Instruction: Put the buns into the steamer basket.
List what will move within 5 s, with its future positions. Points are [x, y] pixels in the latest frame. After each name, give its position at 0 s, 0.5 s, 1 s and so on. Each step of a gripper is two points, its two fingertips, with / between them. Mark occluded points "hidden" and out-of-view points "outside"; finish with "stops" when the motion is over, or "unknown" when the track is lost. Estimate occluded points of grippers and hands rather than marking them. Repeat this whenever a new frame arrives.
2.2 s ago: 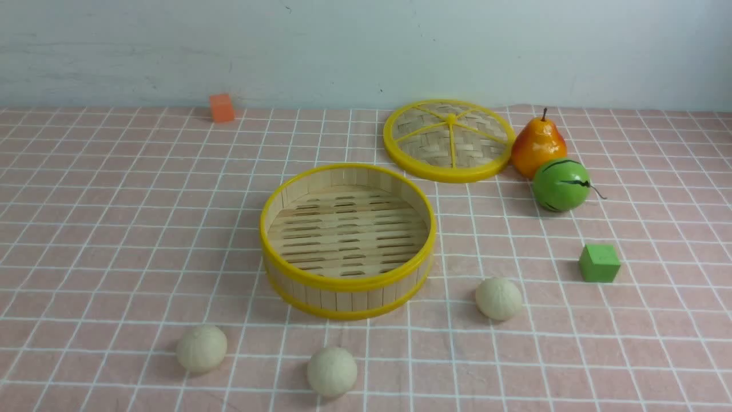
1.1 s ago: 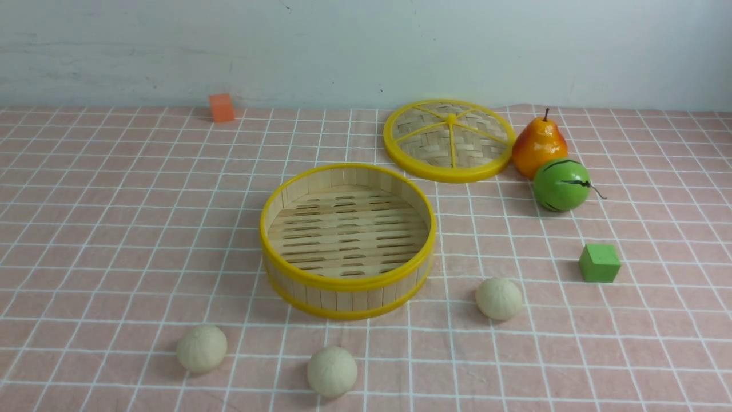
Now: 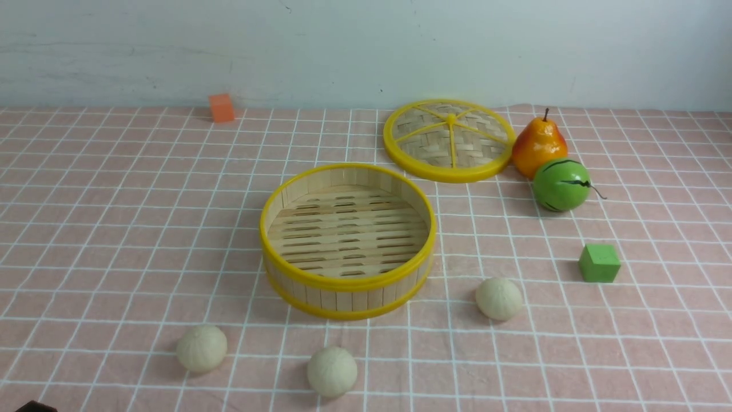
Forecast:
pale round bun: [202, 348] [202, 348] [202, 348] [202, 348] [202, 348] [206, 337] [248, 272] [307, 215] [315, 238] hidden hidden
robot's left gripper: outside outside/[21, 390] [47, 316]/[47, 316] [146, 309]/[171, 312] [202, 319]/[256, 321] [215, 336]/[244, 337] [270, 205]/[271, 205] [334, 210]/[340, 211] [309, 207]/[358, 215] [280, 153]/[335, 157] [316, 359]/[370, 378]
robot's right gripper: outside outside outside [620, 380]/[620, 380] [601, 383]/[602, 382] [605, 378]/[607, 377] [596, 358]/[598, 356] [587, 337]/[591, 334] [591, 345]/[595, 341] [608, 333]/[614, 327] [608, 333]/[614, 327]

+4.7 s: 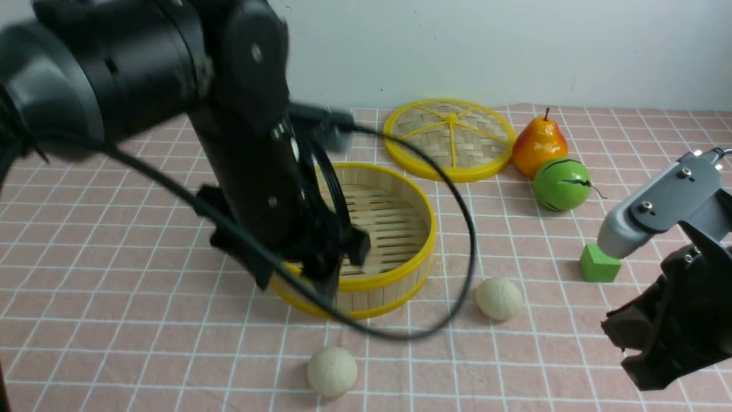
pale round bun: [332, 371] [332, 371] [350, 330] [356, 285] [355, 246] stops
pale round bun: [499, 298] [499, 298] [499, 298] [499, 298] [499, 298] [499, 298] [499, 298] [501, 299] [478, 256] [416, 213] [387, 211]
robot's left gripper: [291, 264]/[348, 278] [335, 351]/[388, 367] [351, 362]/[369, 369] [392, 190]/[393, 190] [362, 232]/[397, 243] [344, 142]/[395, 153] outside [111, 265]/[111, 265] [84, 333]/[84, 333] [94, 315]/[94, 315] outside
robot's right gripper: [608, 333]/[614, 327] [608, 333]/[614, 326] [607, 333]/[615, 326] [607, 334]/[616, 325] [605, 331]/[615, 322] [636, 215]/[649, 210] [522, 230]/[555, 214] [480, 305]/[517, 286] [501, 283]/[504, 281] [389, 189]/[392, 187] [374, 213]/[405, 196]

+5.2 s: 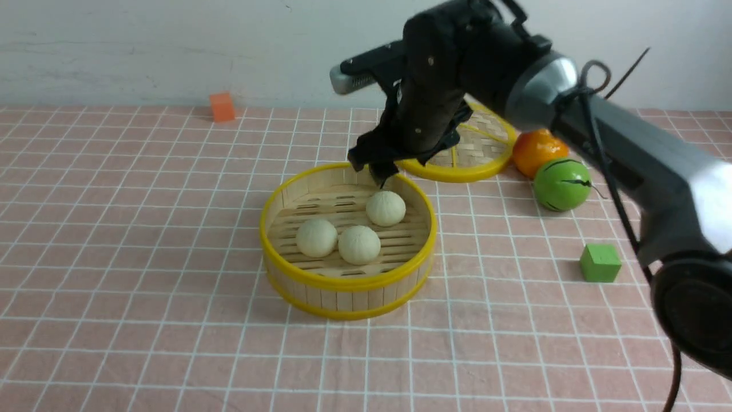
robot's left gripper: outside outside outside outside outside outside outside outside outside [33, 382]/[33, 382] outside
robot's right gripper: [377, 177]/[417, 158] [406, 81]/[427, 72] [572, 169]/[572, 169] [680, 289]/[680, 288] [670, 303]/[671, 302] outside outside outside stops

